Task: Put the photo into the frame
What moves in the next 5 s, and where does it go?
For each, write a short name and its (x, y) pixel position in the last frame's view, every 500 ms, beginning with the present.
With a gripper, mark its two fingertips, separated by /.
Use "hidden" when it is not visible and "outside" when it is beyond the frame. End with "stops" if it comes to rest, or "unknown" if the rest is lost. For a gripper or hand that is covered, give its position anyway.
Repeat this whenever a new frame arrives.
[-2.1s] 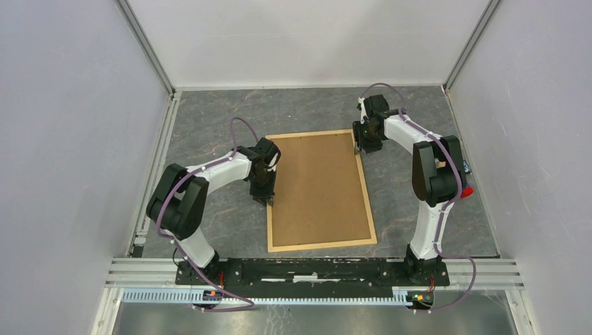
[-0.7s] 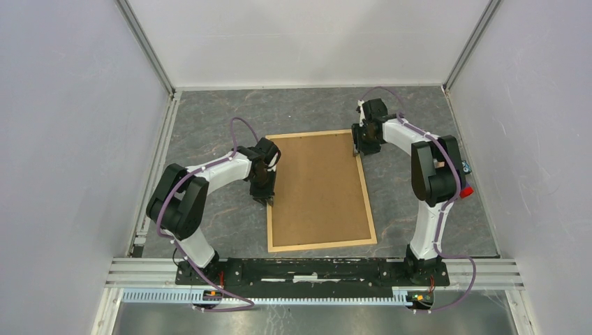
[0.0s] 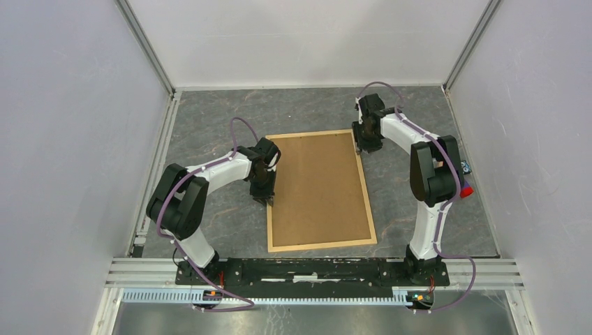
robot's right gripper: (359, 152)/(369, 151) (356, 154)/(366, 152) (356, 154)/(366, 152) (357, 152)/(366, 151) (357, 153)/(367, 152) (358, 153)/(368, 152) (354, 155)/(364, 154) (346, 152)/(356, 152) (356, 161)/(367, 160) (362, 183)/(371, 181) (362, 182)/(370, 180)

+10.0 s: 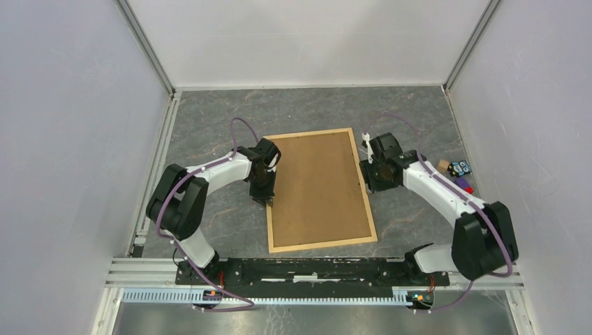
robot's right gripper: (367, 192)/(380, 189) (372, 217)/(381, 215) (368, 218)/(378, 216) (370, 218)/(379, 216) (368, 218)/(378, 216) (367, 218)/(376, 216) (369, 214)/(379, 212) (368, 218)/(378, 216) stops

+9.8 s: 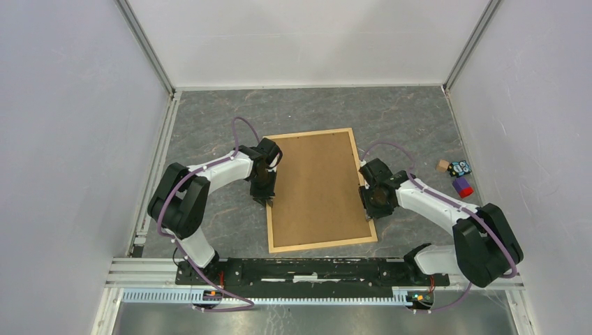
robot's left gripper: (267, 206)/(271, 206) (267, 206)/(271, 206) (267, 206)/(271, 206) (267, 206)/(271, 206) (266, 206)/(271, 206) (257, 219)/(270, 218) (265, 219)/(269, 218) stops

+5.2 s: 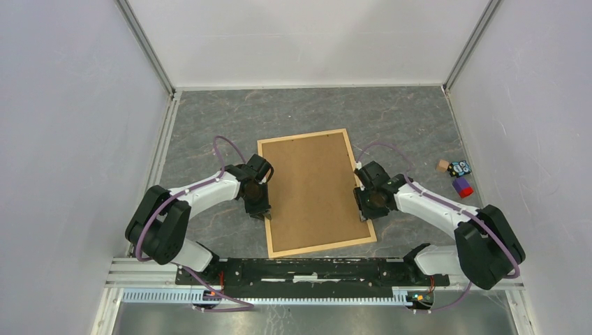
wooden picture frame with brown backing: (313, 192) (312, 192) (302, 189) (295, 187) (295, 187) (296, 188) (307, 203) stops
robot's left gripper: (265, 219)/(269, 218) (265, 219)/(269, 218) (269, 228)/(286, 226) (280, 199)/(303, 197) (241, 153)/(261, 141) (244, 158)/(263, 150) (244, 191)/(251, 189) stops
robot's right gripper: (360, 219)/(370, 217) (358, 214)/(372, 212) (342, 185)/(357, 183) (352, 168)/(375, 163) (350, 197)/(371, 198) (348, 196)/(367, 198) (357, 185)/(377, 184) (371, 188)/(389, 186) stops

